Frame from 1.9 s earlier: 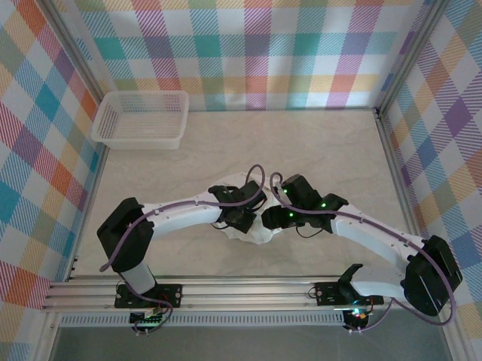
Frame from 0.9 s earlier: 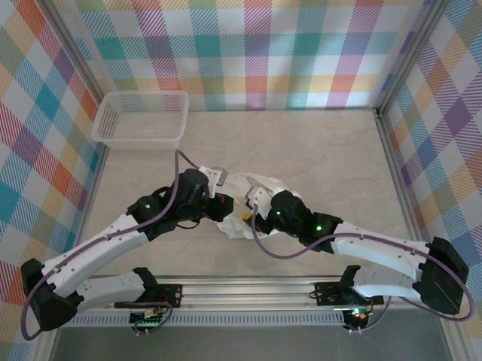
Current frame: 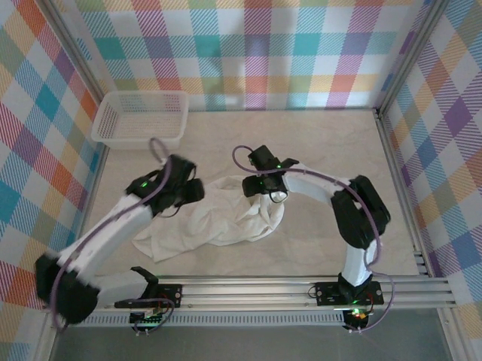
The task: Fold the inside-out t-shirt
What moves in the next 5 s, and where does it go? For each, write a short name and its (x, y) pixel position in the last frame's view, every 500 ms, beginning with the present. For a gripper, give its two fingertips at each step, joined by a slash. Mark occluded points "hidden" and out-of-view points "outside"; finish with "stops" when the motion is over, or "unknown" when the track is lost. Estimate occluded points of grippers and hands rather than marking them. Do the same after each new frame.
white t-shirt: (214, 217) (212, 211) (234, 199) (237, 198) (237, 199) (238, 200) (239, 202) (231, 203) (229, 206) (230, 208) (234, 208)
robot's left gripper: (180, 194)/(197, 190) (207, 186)/(207, 186) (184, 220)/(188, 219) (227, 189)/(240, 189) (236, 191)/(256, 200) (244, 178)/(245, 178) (247, 165)/(247, 165) (216, 158)/(216, 158) (196, 167)/(205, 164) (225, 191)/(235, 192) (226, 182)/(226, 182)
robot's right gripper: (250, 189)/(267, 185) (256, 174)/(257, 174) (296, 182)/(296, 182) (285, 185)/(286, 185) (286, 166)/(287, 166) (297, 176)/(297, 176) (260, 185)/(279, 175) (242, 185)/(242, 184) (242, 184)/(243, 184) (238, 182)/(239, 182) (251, 180)/(252, 180)

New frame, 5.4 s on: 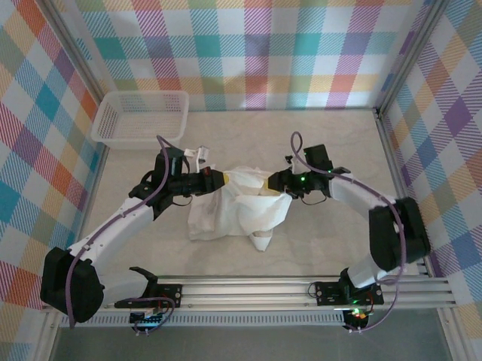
robot's left gripper: (227, 179)/(227, 179) (227, 178)/(227, 178) (214, 168)/(214, 168) (201, 170)/(208, 168) (231, 187)/(243, 185) (243, 176)/(243, 176) (242, 177)/(243, 177) (206, 188)/(210, 185) (208, 166)/(225, 170) (231, 170)/(232, 170) (231, 165)/(231, 165)
robot's right gripper: (266, 187)/(273, 191) (249, 182)/(261, 171) (239, 179)/(239, 179) (246, 165)/(246, 165) (244, 168)/(245, 168) (262, 161)/(268, 166) (255, 180)/(263, 183) (251, 159)/(251, 159) (249, 164)/(249, 164) (249, 163)/(249, 163) (267, 168)/(272, 172)

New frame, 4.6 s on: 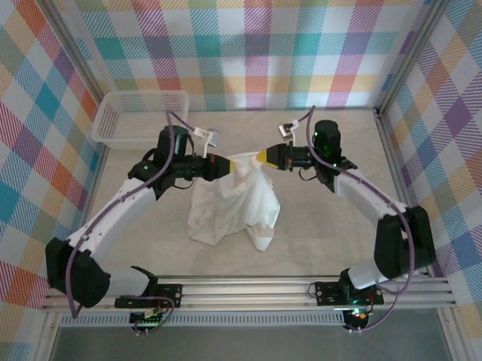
white t-shirt: (235, 202) (232, 207) (231, 206) (231, 206) (234, 207) (234, 210) stops
robot's left gripper: (234, 166)/(234, 166) (232, 167)/(232, 167) (233, 166)/(233, 166) (234, 167)/(234, 167) (216, 172)/(217, 171) (211, 175)/(221, 176) (219, 172)/(240, 181) (219, 162)/(219, 162) (217, 176)/(235, 183) (236, 173)/(236, 173) (234, 172)/(234, 172)
robot's right gripper: (258, 158)/(258, 158) (261, 175)/(268, 174) (249, 190)/(259, 173) (252, 174)/(258, 166) (251, 167)/(251, 167) (242, 170)/(242, 170) (236, 172)/(236, 172) (254, 164)/(254, 164) (247, 175)/(248, 175) (259, 167)/(259, 167) (262, 180)/(273, 178)

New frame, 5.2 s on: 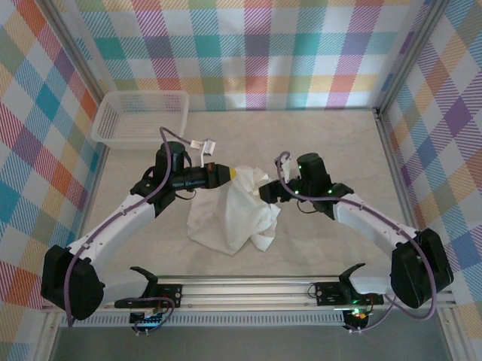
robot's left gripper: (234, 173)/(234, 173) (234, 172)/(234, 172) (230, 155)/(230, 155) (219, 162)/(225, 162) (234, 180)/(244, 183) (239, 178)/(250, 183) (238, 174)/(239, 174) (237, 164)/(237, 164) (231, 166)/(231, 166) (213, 168)/(213, 168) (216, 168)/(216, 168)
robot's right gripper: (259, 190)/(273, 183) (251, 186)/(260, 169) (251, 169)/(251, 169) (249, 174)/(249, 174) (247, 173)/(247, 173) (247, 173)/(247, 173) (249, 174)/(249, 174) (246, 176)/(257, 170) (247, 174)/(254, 171) (267, 180)/(273, 179) (225, 183)/(230, 176)

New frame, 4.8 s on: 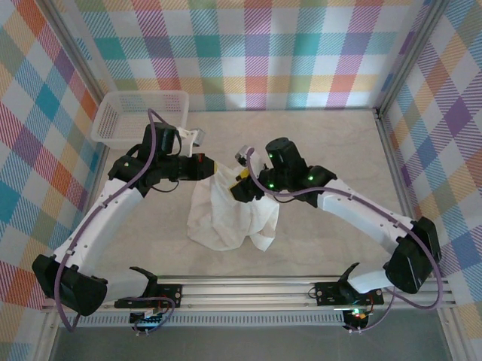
robot's left gripper: (215, 167)/(216, 167) (209, 164)/(209, 164) (202, 166)/(210, 164) (223, 184)/(230, 182) (226, 201)/(234, 199) (229, 194)/(233, 192) (234, 201)/(241, 198) (235, 207)/(238, 206) (221, 195)/(221, 194) (212, 190)/(212, 190) (211, 170)/(211, 170)
robot's right gripper: (230, 189)/(237, 179) (230, 180)/(230, 180) (236, 169)/(236, 169) (235, 179)/(235, 179) (243, 199)/(243, 199) (244, 200)/(244, 200) (244, 200)/(244, 200) (244, 200)/(244, 200) (258, 193)/(258, 193) (266, 195)/(267, 195) (279, 167)/(280, 167)

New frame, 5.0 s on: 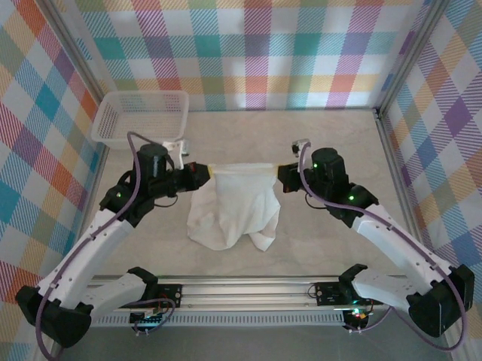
white t-shirt: (235, 205) (238, 207) (242, 209) (253, 207) (263, 205) (260, 204) (258, 203) (257, 201) (267, 205) (266, 210) (265, 211)
robot's left gripper: (210, 171)/(210, 171) (266, 195)/(275, 200) (184, 192)/(198, 187) (204, 198)/(204, 198) (232, 205)/(234, 205) (159, 176)/(170, 172) (160, 192)/(172, 188) (160, 194)/(173, 189) (174, 186)/(187, 182) (198, 187)/(211, 183) (224, 200)/(237, 198)
robot's right gripper: (279, 168)/(279, 168) (325, 190)/(340, 197) (254, 197)/(267, 194) (271, 195)/(271, 194) (304, 187)/(316, 189) (214, 178)/(223, 174) (208, 173)/(220, 171) (211, 174)/(211, 174) (243, 157)/(243, 157) (248, 217)/(255, 214) (267, 214)/(275, 211)

